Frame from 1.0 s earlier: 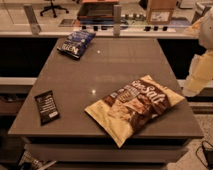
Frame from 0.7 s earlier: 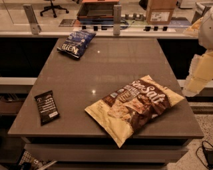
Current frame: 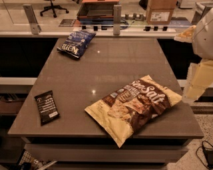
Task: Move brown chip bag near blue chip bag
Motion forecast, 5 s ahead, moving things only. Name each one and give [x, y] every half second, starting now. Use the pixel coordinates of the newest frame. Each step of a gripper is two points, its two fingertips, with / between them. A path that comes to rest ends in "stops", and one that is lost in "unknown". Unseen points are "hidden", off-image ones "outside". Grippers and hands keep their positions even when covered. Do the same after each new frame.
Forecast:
brown chip bag: [134, 108] [134, 108] [134, 108] [134, 108] [134, 108] [134, 107] [133, 107] [132, 106] [132, 106] [138, 102] [146, 90]
robot gripper: [174, 39]/[186, 101] [164, 47]/[182, 107] [152, 57]/[175, 113] [142, 68]/[164, 121] [136, 78]/[156, 126] [132, 87]/[149, 126] [132, 91]/[144, 119] [132, 94]/[141, 115] [132, 93]/[141, 114] [138, 90]/[147, 109] [146, 78]/[155, 95]

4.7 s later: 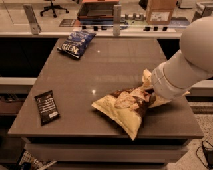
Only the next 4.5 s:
brown chip bag: [140, 101] [149, 85] [158, 70] [163, 54] [156, 43] [148, 37] [140, 34] [130, 33] [123, 34] [120, 34]
robot gripper: [140, 88]/[148, 107] [149, 72]/[158, 89] [159, 56]/[167, 71] [164, 40]/[171, 54] [158, 30]/[165, 43] [151, 24]/[158, 37] [143, 21]/[149, 34] [133, 21]/[139, 33] [125, 22]/[132, 34] [122, 22]/[129, 34]

